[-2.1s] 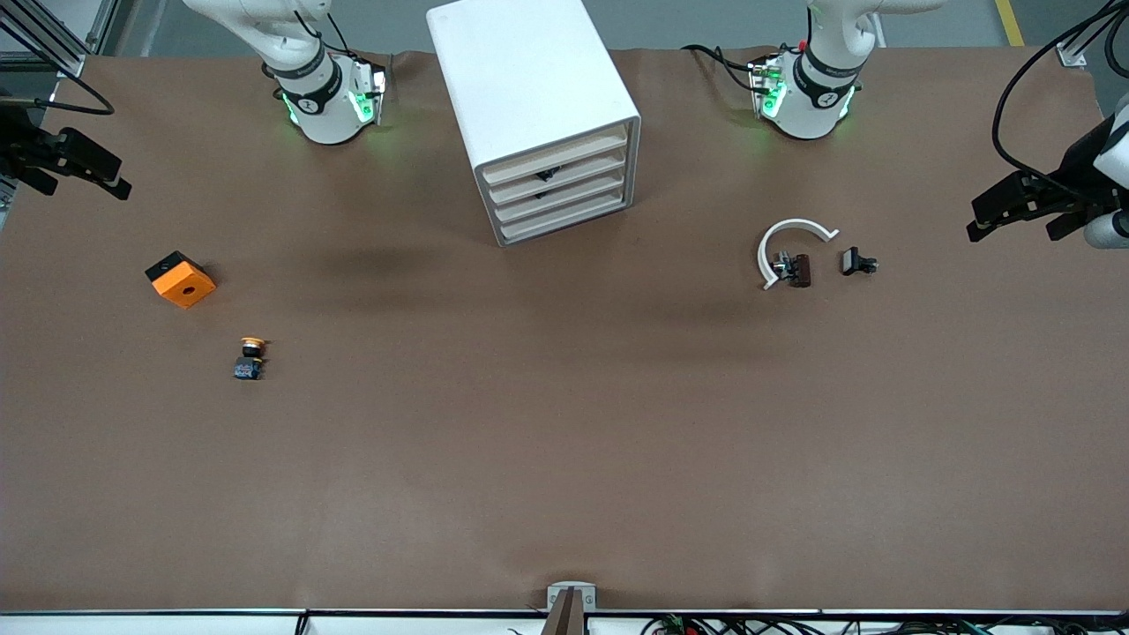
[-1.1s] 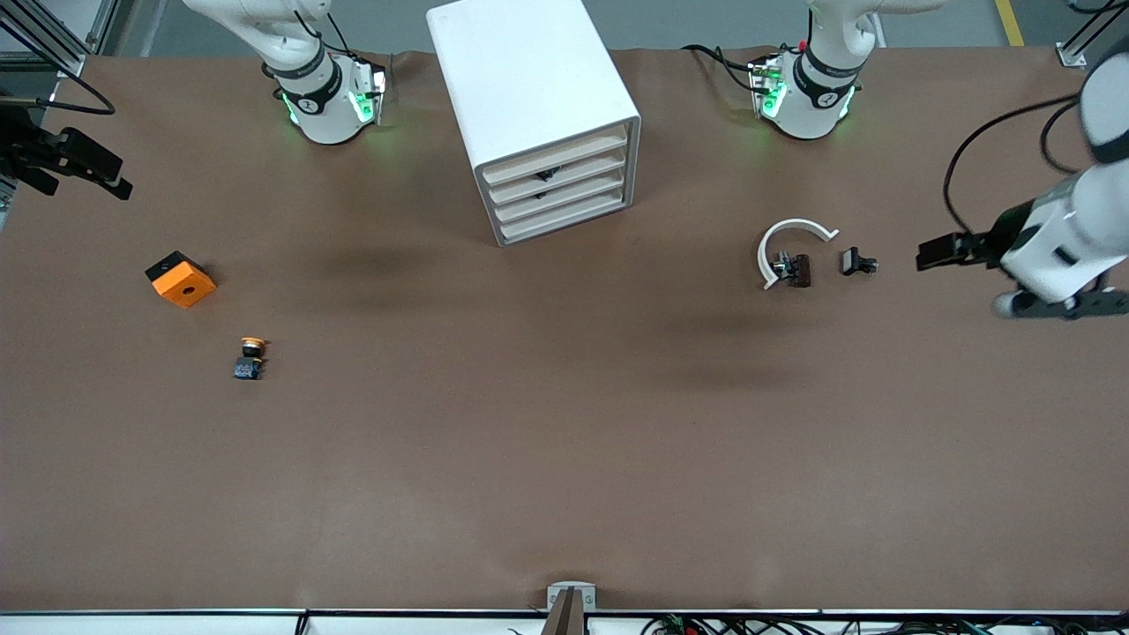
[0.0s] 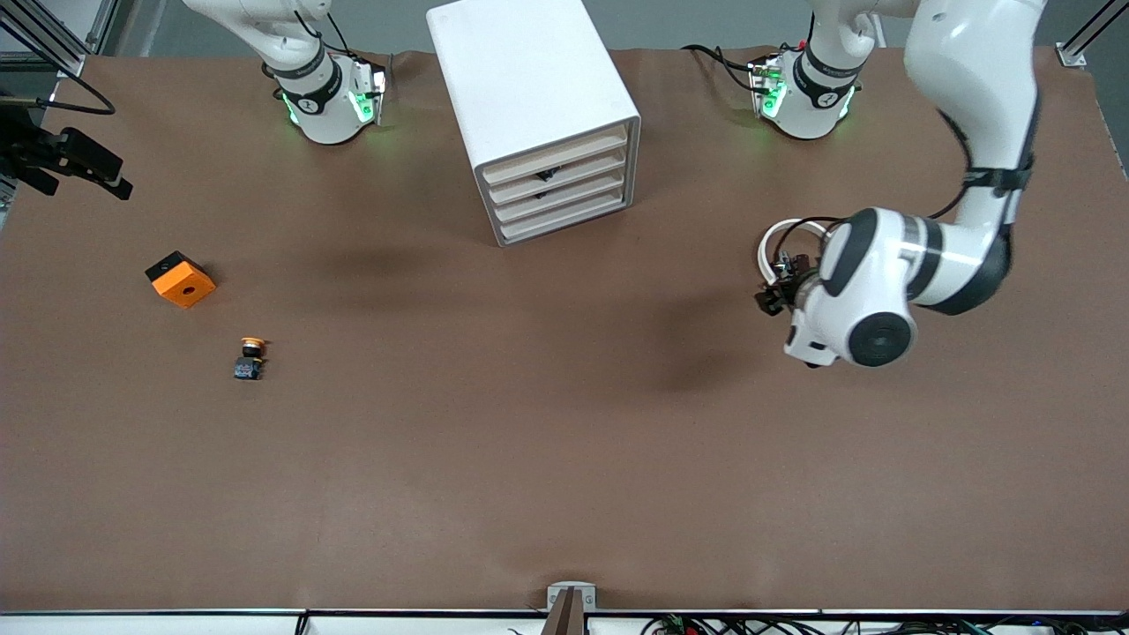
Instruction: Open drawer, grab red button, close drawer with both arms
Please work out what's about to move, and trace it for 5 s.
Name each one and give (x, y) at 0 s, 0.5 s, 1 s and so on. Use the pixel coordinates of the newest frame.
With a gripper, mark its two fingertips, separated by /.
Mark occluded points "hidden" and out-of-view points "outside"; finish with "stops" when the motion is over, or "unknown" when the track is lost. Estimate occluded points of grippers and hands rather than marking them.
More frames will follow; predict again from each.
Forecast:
white drawer: (538, 120) (538, 120) (538, 120) (538, 120) (538, 120) (538, 120) (538, 120) (543, 135) (552, 162) (566, 203) (571, 218)
red push button: hidden hidden hidden hidden hidden hidden hidden hidden (566, 201) (579, 235) (584, 250)
robot's left gripper: (765, 286)/(812, 261) (701, 270)/(728, 229) (668, 252)/(681, 212) (636, 212)/(645, 176) (614, 188)/(621, 159) (605, 167)/(608, 151) (600, 161)/(603, 148) (600, 155)/(600, 152) (608, 183)/(608, 179) (625, 238)/(626, 232) (628, 253)/(628, 243)
robot's right gripper: (58, 189)/(126, 193) (58, 189)/(126, 193) (58, 189)/(126, 193) (58, 189)/(126, 193) (58, 189)/(127, 193) (58, 189)/(127, 193) (76, 187)/(146, 188) (146, 227)/(212, 223) (164, 245)/(224, 248) (291, 221)/(344, 248) (466, 206)/(508, 241)

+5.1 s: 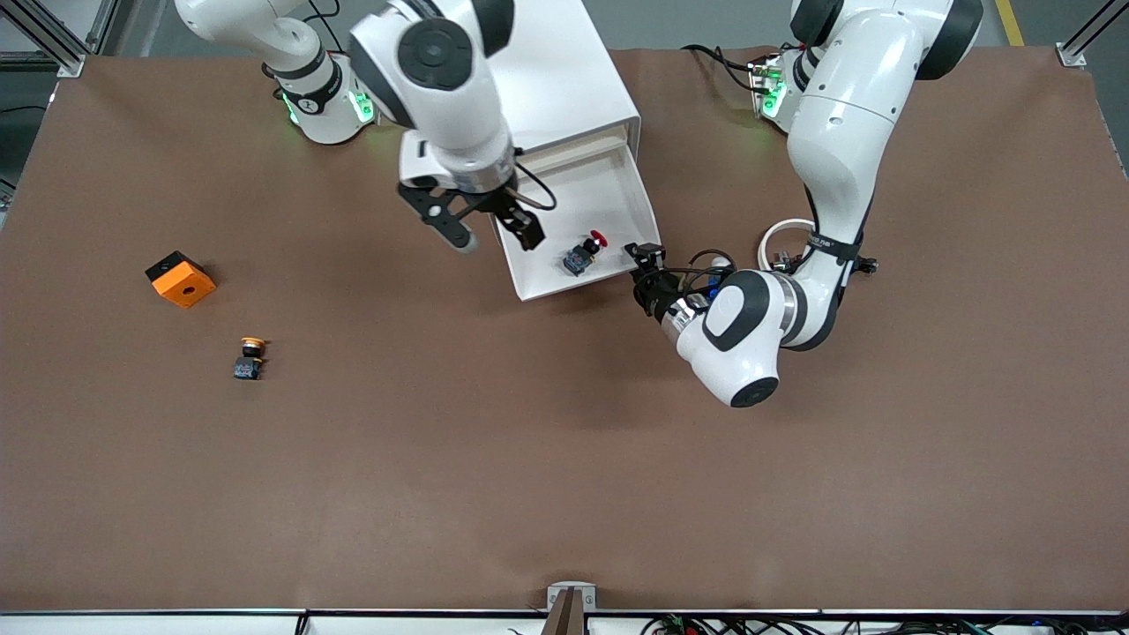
white drawer: (571, 220) (571, 220) (571, 220) (571, 220) (571, 220) (571, 220) (571, 220) (571, 220) (571, 220) (563, 193) (550, 153)
red push button: (584, 252) (584, 252) (584, 252) (584, 252) (584, 252) (584, 252) (565, 258) (450, 296) (350, 338) (316, 352) (308, 351)
robot's left gripper: (628, 260)/(627, 246) (633, 283)/(633, 243) (630, 296)/(643, 250) (642, 315)/(673, 274) (645, 348)/(683, 314) (646, 355)/(686, 323) (658, 373)/(699, 341) (653, 362)/(697, 336) (599, 305)/(646, 288) (567, 266)/(613, 250) (550, 225)/(594, 209)
robot's right gripper: (487, 209)/(527, 244) (535, 228)/(570, 263) (548, 239)/(583, 273) (551, 246)/(586, 279) (559, 250)/(588, 277) (574, 252)/(589, 266) (565, 251)/(582, 265) (428, 296)/(451, 305) (337, 356)/(361, 358) (299, 361)/(320, 362) (299, 357)/(319, 359)

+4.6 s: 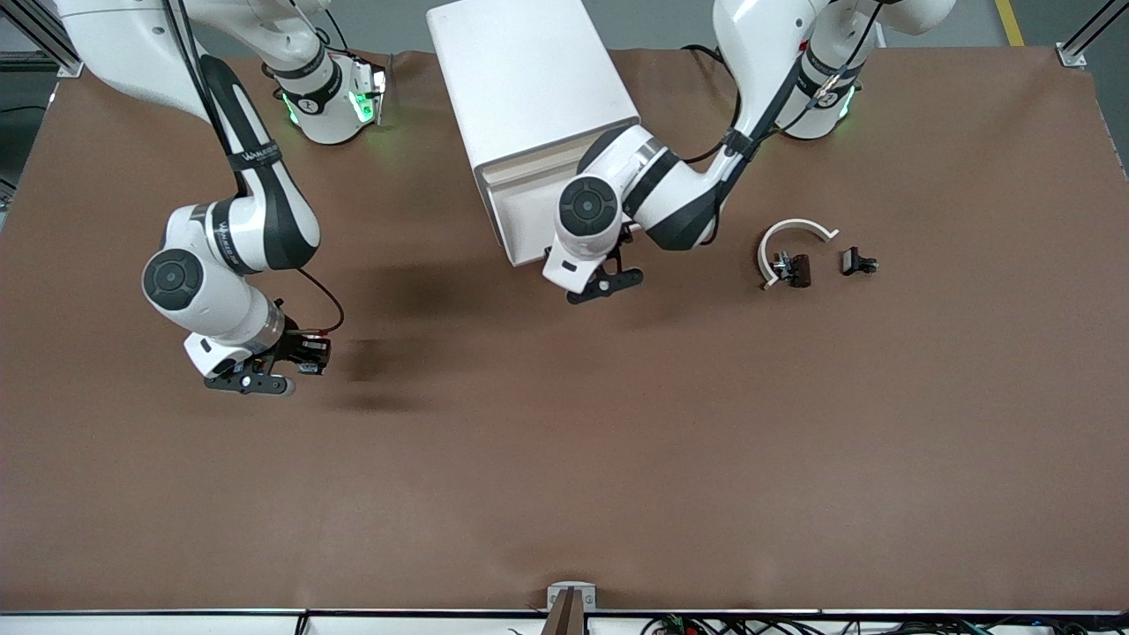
white drawer: (561, 187) (548, 147) (539, 122) stops
robot's left gripper: (564, 260)/(609, 245) (548, 221)/(592, 204) (539, 204)/(582, 187) (541, 207)/(583, 189) (601, 264)/(644, 240) (712, 284)/(763, 263) (824, 253)/(882, 243) (935, 251)/(997, 248) (937, 221)/(1005, 221) (954, 212)/(1024, 211) (958, 215)/(1028, 213)
robot's right gripper: (300, 360)/(321, 362) (296, 358)/(316, 360) (278, 362)/(298, 364) (280, 363)/(300, 364) (265, 360)/(308, 364) (255, 359)/(302, 361) (176, 324)/(235, 328) (93, 309)/(162, 316) (87, 294)/(158, 298) (23, 225)/(93, 231) (37, 201)/(106, 207)

